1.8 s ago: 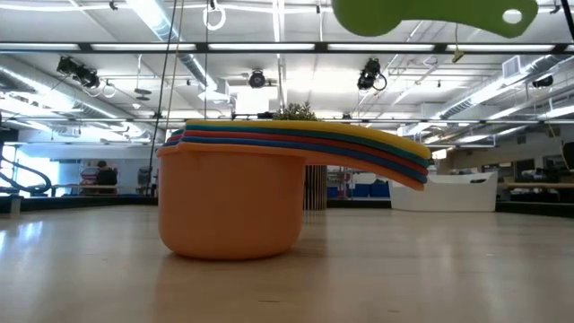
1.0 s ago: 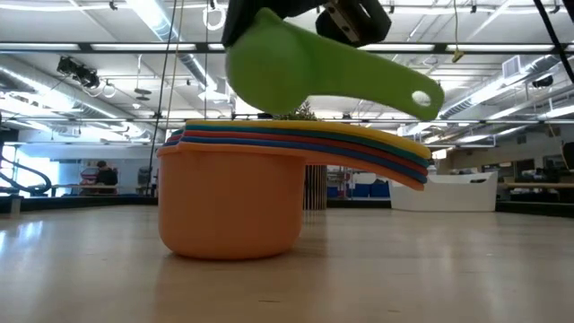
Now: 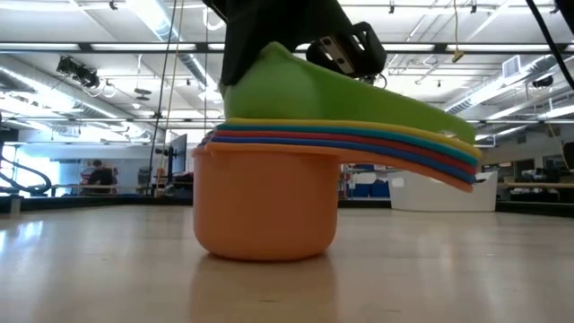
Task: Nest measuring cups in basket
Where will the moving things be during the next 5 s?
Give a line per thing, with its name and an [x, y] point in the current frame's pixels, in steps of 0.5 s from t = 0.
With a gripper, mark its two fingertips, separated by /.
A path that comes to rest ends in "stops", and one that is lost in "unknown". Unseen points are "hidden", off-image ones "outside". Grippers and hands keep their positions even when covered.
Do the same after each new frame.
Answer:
green measuring cup: [323, 102] [276, 135] stops
robot's right gripper: [236, 78]/[240, 82] [227, 74]/[242, 90] outside outside outside outside outside outside outside outside outside

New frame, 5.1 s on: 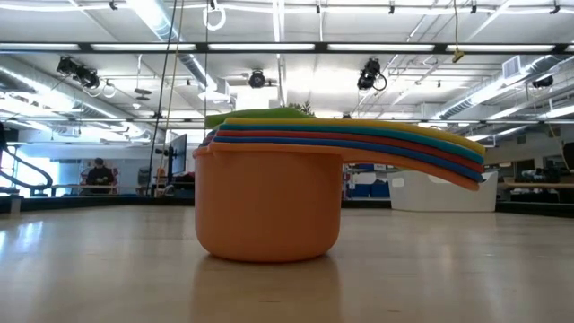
dark purple measuring cup: hidden hidden hidden hidden hidden hidden hidden [563, 100] [507, 82] [436, 59] [366, 36]
robot's right gripper: outside outside outside outside outside outside outside outside [461, 44]/[459, 46] [337, 22]/[337, 24] [308, 56]/[308, 58]

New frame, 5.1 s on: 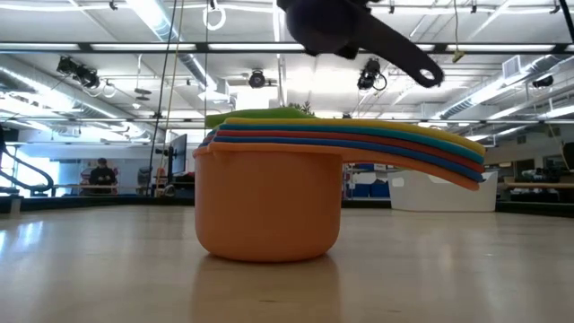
orange measuring cup: [286, 198] [286, 198] [286, 198] [286, 198] [286, 198] [343, 198] [366, 198] stops
blue measuring cup: [294, 182] [294, 182] [294, 182] [294, 182] [294, 182] [349, 180] [371, 179] stops
red measuring cup: [300, 170] [300, 170] [300, 170] [300, 170] [300, 170] [354, 167] [376, 166] stops
teal measuring cup: [306, 159] [306, 159] [306, 159] [306, 159] [306, 159] [359, 154] [380, 153] stops
yellow measuring cup: [312, 147] [312, 147] [312, 147] [312, 147] [312, 147] [364, 142] [385, 140] stops
green measuring cup: [276, 135] [276, 135] [276, 135] [276, 135] [276, 135] [330, 129] [352, 127] stops
dark purple measuring cup: [352, 31] [380, 14] [392, 8] [401, 6] [409, 3] [421, 1] [425, 0] [409, 39] [392, 65] [381, 86] [370, 107]
robot's left gripper: outside outside [150, 83]/[155, 74] [179, 143]/[184, 131] [195, 218]/[201, 208] [244, 241]/[253, 231] [187, 203]/[192, 191] [47, 120]/[41, 97] [14, 112]/[6, 86] [5, 113]/outside [0, 113]/outside
robot's right gripper: [310, 47]/[309, 49] [339, 23]/[339, 24] [357, 12]/[356, 14] [361, 10]/[360, 12] [365, 13]/[364, 15] outside/[376, 1] [379, 12]/[377, 15] [360, 62]/[358, 65] [340, 94]/[339, 97] [332, 86]/[325, 106] [340, 51]/[333, 73]

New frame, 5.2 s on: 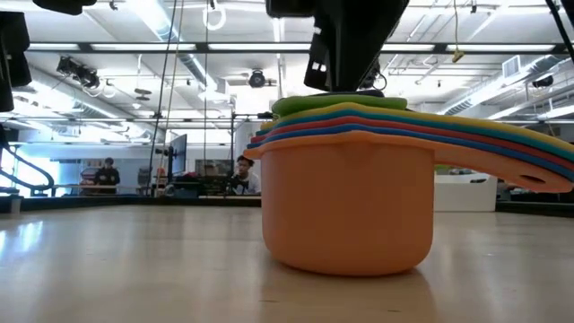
green measuring cup: [352, 127] [355, 127] [359, 127] [381, 127] [388, 127] stops
dark purple measuring cup: [366, 116] [369, 115] [373, 115] [391, 116] [397, 117] stops
robot's left gripper: outside [16, 105]/[8, 77] [16, 107]/[7, 79] [16, 106]/[7, 79] [11, 107]/outside [18, 125]/[5, 105] [18, 136]/[2, 127] [38, 91]/[26, 83] [38, 86]/[27, 77] [39, 87]/[28, 80] [39, 83]/[28, 74]
robot's right gripper: [344, 85]/[338, 98] [372, 157]/[372, 158] [457, 169]/[456, 169] [483, 164]/[483, 164] [447, 48]/[445, 50] [447, 13]/[426, 46] outside/[352, 18] outside/[334, 45] outside/[302, 1] outside outside

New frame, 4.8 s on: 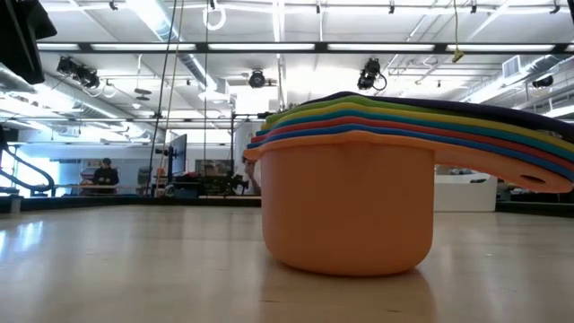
robot's left gripper: [39, 84]/[28, 76] [39, 80]/[23, 71] [41, 63]/[17, 50] [43, 39]/[17, 20] [45, 22]/outside [46, 9]/outside stops
robot's right gripper: outside outside/[471, 77] [560, 49]/[449, 95] [500, 23]/[403, 69] outside/[354, 31] outside/[365, 46] outside/[345, 41] [323, 12]/[309, 62] [395, 11]/[368, 82] [399, 5]/[375, 83] outside/[353, 63]

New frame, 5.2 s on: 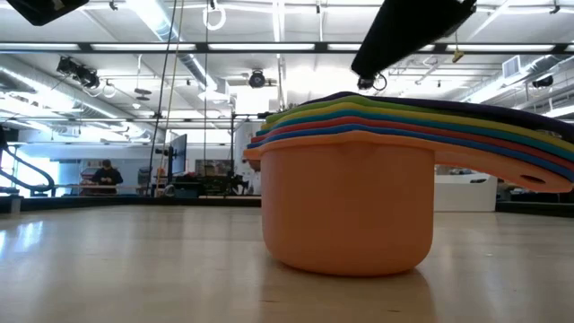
orange measuring cup: [366, 198] [366, 198] [371, 198] [376, 198] [379, 198] [377, 198] stops
blue measuring cup: [371, 179] [371, 179] [376, 180] [381, 180] [385, 180] [382, 180] stops
red measuring cup: [376, 166] [376, 166] [381, 167] [386, 167] [389, 168] [387, 168] [382, 168] stops
teal measuring cup: [380, 153] [380, 153] [385, 154] [390, 155] [394, 155] [391, 155] [387, 155] stops
yellow measuring cup: [385, 140] [385, 140] [390, 141] [394, 142] [398, 144] [396, 144] [391, 143] [391, 141] stops
green measuring cup: [388, 127] [388, 127] [393, 129] [398, 130] [402, 132] [399, 132] [395, 131] [395, 129] stops
dark purple measuring cup: [397, 117] [397, 117] [401, 118] [406, 120] [409, 122] [406, 122] [402, 121] [402, 118] stops
robot's left gripper: [46, 8]/outside [46, 1]/outside outside stops
robot's right gripper: outside/[355, 72] outside/[361, 92] [450, 31]/[354, 121] [529, 110]/[364, 150] [563, 163]/[364, 158] [544, 164]/[354, 155] [495, 162]/[355, 152] [459, 155]/[359, 150] [441, 154]/[367, 150] [436, 149]/[365, 147] [424, 150]/[357, 145]

